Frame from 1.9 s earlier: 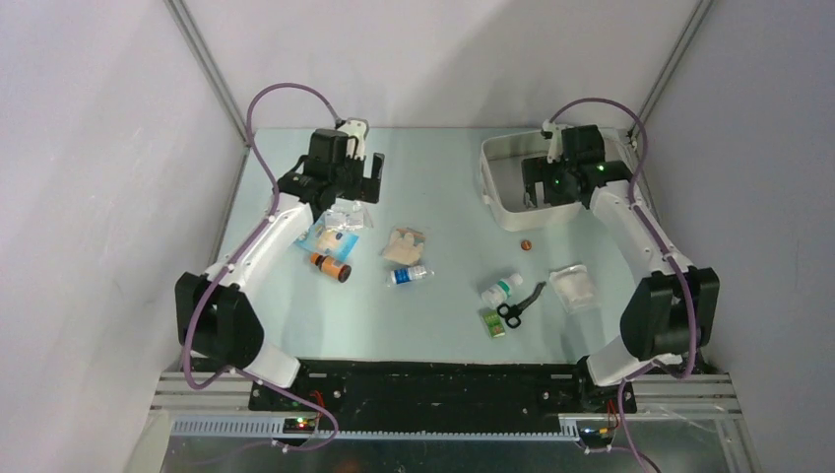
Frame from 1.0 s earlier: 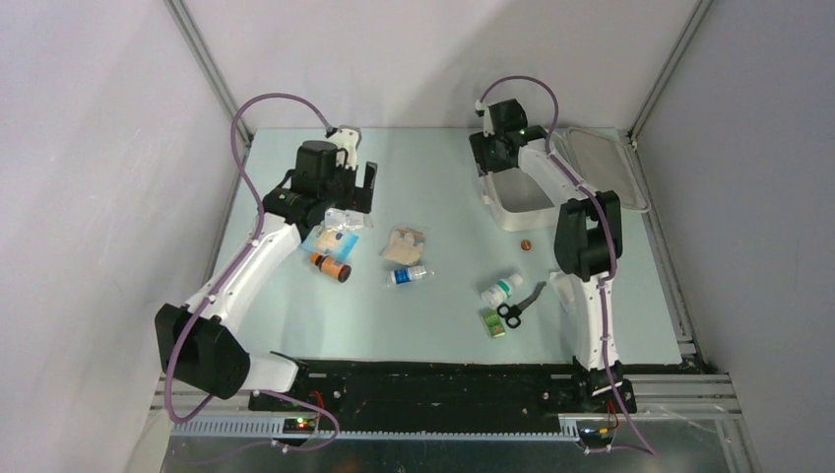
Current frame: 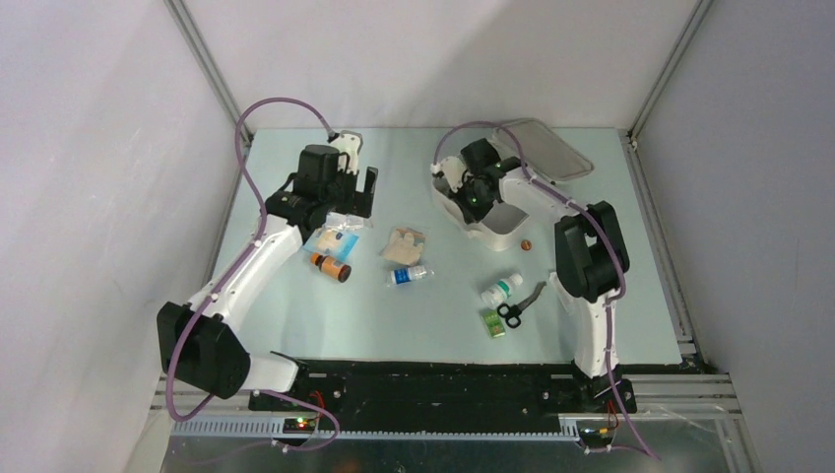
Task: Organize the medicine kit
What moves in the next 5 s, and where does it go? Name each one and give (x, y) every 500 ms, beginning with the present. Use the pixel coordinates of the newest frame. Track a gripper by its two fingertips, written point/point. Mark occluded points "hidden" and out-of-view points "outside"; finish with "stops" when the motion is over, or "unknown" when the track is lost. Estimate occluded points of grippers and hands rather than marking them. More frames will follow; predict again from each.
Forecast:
white medicine case with lid: (508, 184) (478, 190) (450, 195) stops
white bottle with green label: (501, 290) (501, 290) (501, 290) (501, 290) (501, 290) (501, 290) (501, 290) (498, 289) (502, 287) (505, 285) (523, 267)
packet of beige gloves: (404, 246) (401, 251) (384, 272) stops
white roll with blue label: (410, 274) (410, 280) (413, 305) (417, 320) (416, 310) stops
robot's left gripper: (334, 190)/(370, 199) (330, 190)/(368, 199) (328, 192)/(365, 201) (329, 194)/(366, 205) (333, 205)/(368, 218) (325, 190)/(362, 202) (318, 194)/(354, 206) (315, 192)/(350, 206) (316, 180)/(353, 193) (318, 180)/(355, 193) (320, 162)/(357, 175)
robot's right gripper: (468, 221)/(468, 221) (459, 236)/(459, 236) (458, 245)/(458, 245) (465, 257)/(466, 226) (491, 246)/(506, 219) (507, 268)/(540, 272) (493, 282)/(517, 293) (486, 287)/(507, 297) (496, 282)/(519, 289) (495, 281)/(513, 287) (517, 254)/(532, 256)

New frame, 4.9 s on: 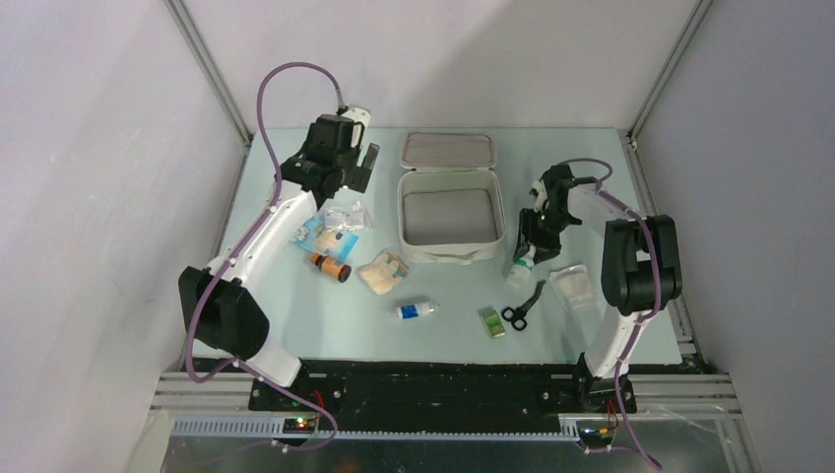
white bottle with green label: (522, 268) (529, 263) (536, 258) (536, 234) (511, 184) (481, 193) (479, 204) stops
robot's left gripper: (320, 163)/(357, 175) (323, 160)/(360, 173) (325, 151)/(363, 163) (326, 151)/(363, 163) (322, 155)/(359, 167) (310, 164)/(349, 176) (302, 173)/(342, 186) (299, 175)/(339, 188) (302, 181)/(341, 195) (276, 237)/(315, 234) (247, 268)/(278, 244)
robot's right gripper: (515, 260)/(530, 263) (518, 248)/(542, 245) (519, 254)/(548, 255) (528, 261)/(543, 263) (502, 183)/(518, 182) (471, 196)/(486, 196) (473, 209)/(489, 209) (476, 214)/(491, 213) (471, 207)/(495, 205) (464, 168)/(498, 156) (397, 225)/(414, 201)

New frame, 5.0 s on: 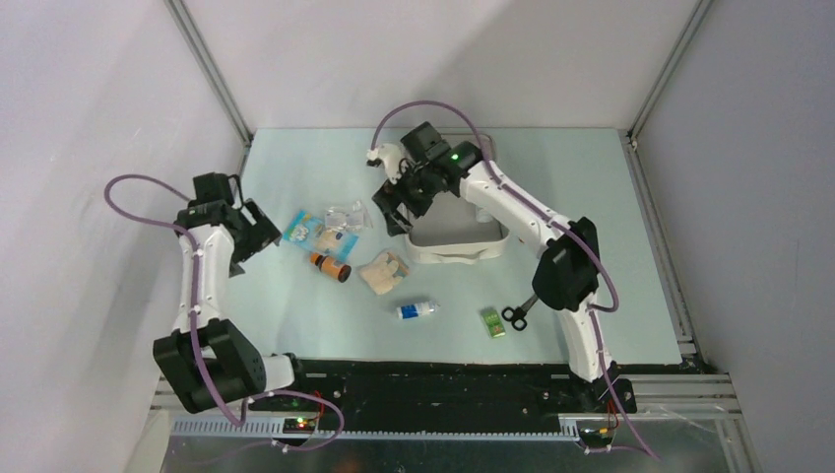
amber pill bottle: (331, 268) (331, 268) (331, 268) hidden (327, 263) (349, 197) hidden (459, 199) hidden (470, 204) (470, 204)
robot's left gripper: (243, 269)/(274, 245) (231, 296)/(257, 266) (229, 299)/(256, 269) (230, 300)/(257, 270) (230, 300)/(257, 270) (250, 292)/(274, 267) (298, 232)/(326, 219) (294, 222)/(326, 212) (292, 221)/(325, 212) (301, 219)/(334, 211) (302, 218)/(335, 210)
robot's right gripper: (392, 231)/(408, 208) (354, 243)/(374, 222) (330, 273)/(345, 251) (333, 279)/(345, 259) (337, 276)/(345, 263) (344, 226)/(356, 216) (444, 171)/(461, 167) (453, 206)/(469, 206) (455, 219)/(470, 218) (464, 212)/(480, 212) (462, 210)/(483, 210)

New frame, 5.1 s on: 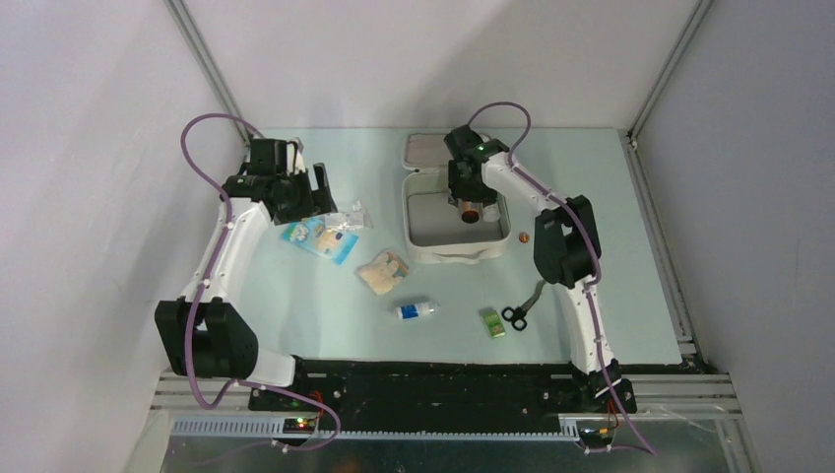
robot's left gripper: (303, 217)/(335, 209) (304, 217)/(337, 209) (304, 212)/(337, 205) (302, 206)/(336, 199) (301, 207)/(334, 200) (275, 236)/(302, 222) (275, 238)/(292, 223) (290, 230)/(293, 228) (291, 225)/(291, 225) (300, 237)/(310, 229) (300, 243)/(315, 223)
robot's right gripper: (460, 205)/(484, 205) (440, 194)/(451, 194) (451, 203)/(462, 203) (447, 206)/(463, 205) (443, 170)/(469, 163) (495, 191)/(524, 180) (495, 203)/(523, 193) (500, 205)/(529, 193) (498, 206)/(527, 193) (477, 192)/(498, 174) (475, 196)/(496, 179)

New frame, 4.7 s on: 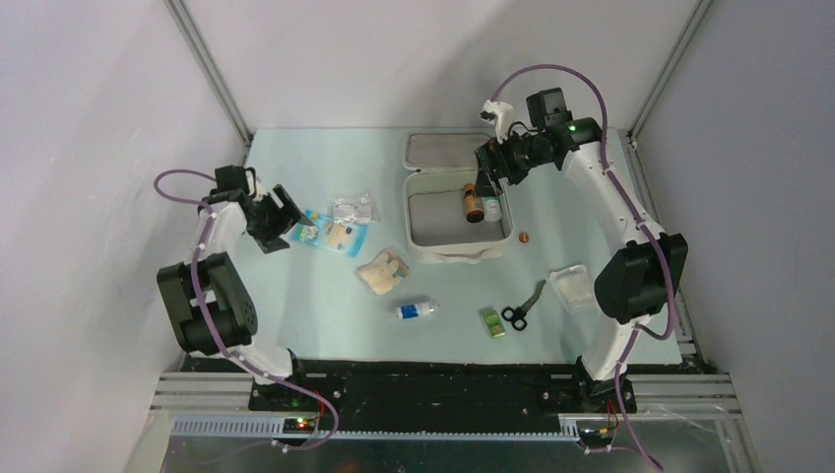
blue printed packet: (329, 234) (331, 233) (330, 230) (319, 239) (326, 244) (350, 210) (404, 184) (419, 200) (430, 216) stops
robot's left gripper: (289, 244)/(311, 224) (307, 246)/(317, 228) (307, 227)/(311, 215) (304, 219)/(304, 219) (305, 221)/(305, 221) (348, 185)/(348, 185) (405, 154)/(405, 154) (426, 178)/(426, 178) (421, 199)/(421, 199) (415, 192)/(421, 186) (396, 156)/(410, 150)
robot's right gripper: (474, 194)/(494, 177) (477, 198)/(500, 180) (479, 208)/(503, 190) (476, 217)/(499, 196) (466, 186)/(489, 166) (479, 176)/(503, 162) (490, 172)/(516, 161) (496, 171)/(522, 164) (496, 187)/(522, 181) (494, 189)/(520, 183) (514, 201)/(541, 196)

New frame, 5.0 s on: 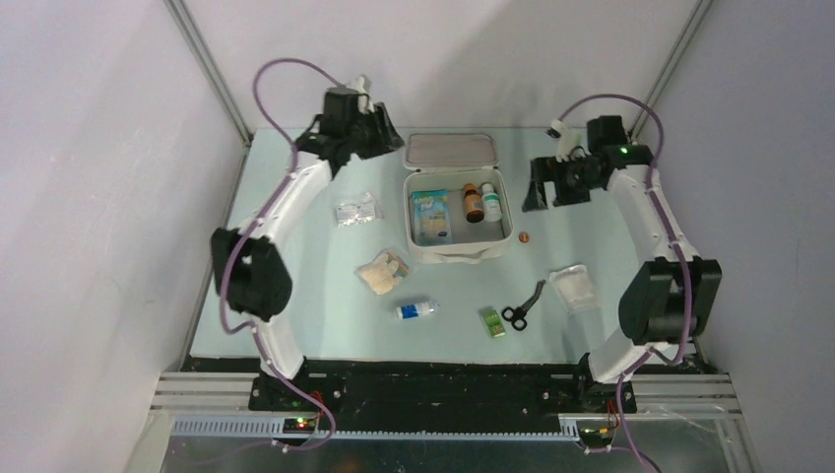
white gauze packet: (574, 287) (574, 287) (574, 287) (574, 286) (534, 226) (470, 200) (429, 192) (431, 207) stops
robot's left gripper: (387, 147)/(402, 142) (353, 156)/(370, 155) (353, 160)/(370, 158) (352, 164)/(368, 162) (348, 163)/(365, 162) (325, 175)/(344, 172) (304, 183)/(325, 178) (301, 184)/(322, 178) (316, 192)/(340, 190) (345, 254)/(365, 253) (360, 266)/(379, 268)
robot's right gripper: (524, 208)/(553, 204) (570, 300)/(590, 289) (573, 298)/(584, 290) (575, 290)/(575, 290) (541, 227)/(541, 227) (459, 170)/(459, 170) (431, 201)/(431, 201) (430, 210)/(430, 210) (422, 202)/(431, 199) (463, 206)/(486, 193) (474, 232)/(496, 218)

